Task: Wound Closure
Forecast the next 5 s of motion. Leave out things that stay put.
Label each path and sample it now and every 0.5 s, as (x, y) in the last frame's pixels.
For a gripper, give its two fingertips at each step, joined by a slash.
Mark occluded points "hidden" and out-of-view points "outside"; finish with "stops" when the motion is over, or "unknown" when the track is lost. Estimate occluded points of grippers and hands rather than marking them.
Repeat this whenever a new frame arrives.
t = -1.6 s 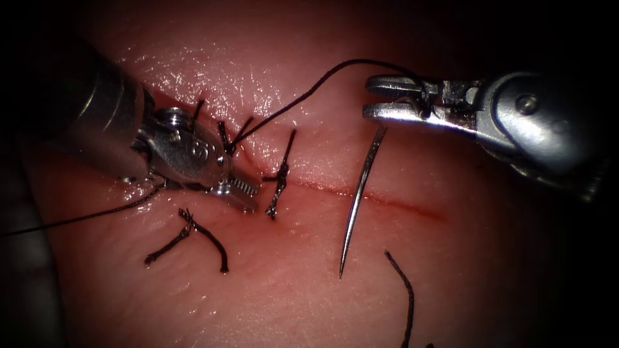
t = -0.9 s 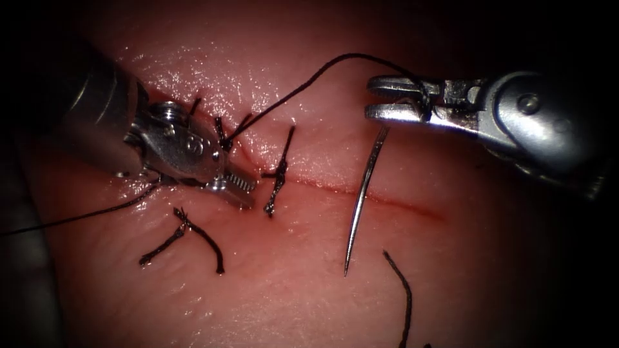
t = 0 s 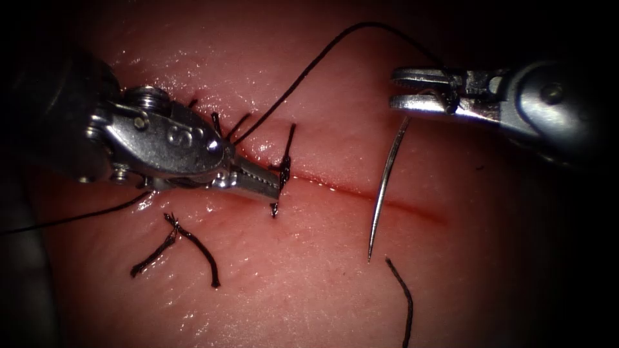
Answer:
curved suture needle: (396, 153) (403, 153) (406, 140) (397, 114) (383, 93) (376, 96) (374, 114) (380, 110) (383, 107) (375, 110) (367, 113)
black suture thread: (261, 120) (266, 118) (268, 114) (264, 109) (258, 105) (254, 105) (251, 107) stops
left gripper: (280, 181)/(278, 199) (313, 202)/(310, 218) (332, 220)/(330, 236) (331, 227)/(329, 243) (328, 228)/(326, 245) (327, 228)/(325, 244) stops
right gripper: (392, 75)/(390, 102) (400, 78)/(398, 105) (402, 70)/(400, 97) (393, 51)/(389, 79) (380, 38)/(376, 63) (371, 44)/(366, 68) (366, 64)/(360, 85) (374, 57)/(368, 79) (379, 53)/(373, 75) (371, 57)/(365, 79) (364, 61)/(358, 83)

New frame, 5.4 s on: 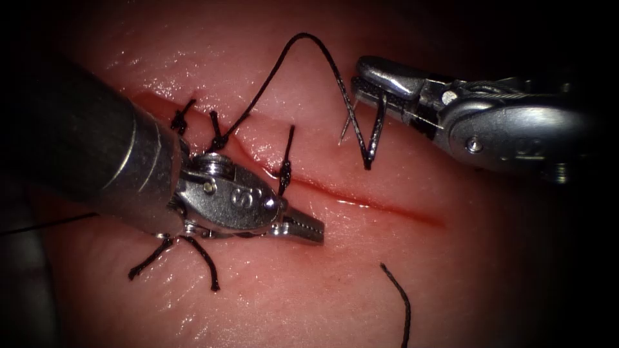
curved suture needle: (361, 116) (341, 158) (327, 192) (325, 197) (340, 172) (345, 138) (343, 117) (340, 124) (334, 150) (332, 180) (329, 190)
black suture thread: (250, 108) (245, 122) (242, 136) (243, 139) (246, 139) (244, 136) (237, 141) (235, 143) (238, 138) stops
left gripper: (324, 226)/(322, 242) (325, 223)/(323, 239) (327, 215)/(323, 229) (325, 217)/(322, 232) (320, 226)/(317, 241) (317, 232)/(314, 248) stops
right gripper: (358, 65)/(352, 86) (335, 107)/(330, 126) (318, 147)/(313, 166) (315, 155)/(309, 175) (325, 128)/(320, 149) (329, 75)/(324, 96) (327, 44)/(321, 60) (321, 55)/(316, 69) (310, 93)/(304, 103) (306, 137)/(303, 144) (309, 150)/(306, 155)

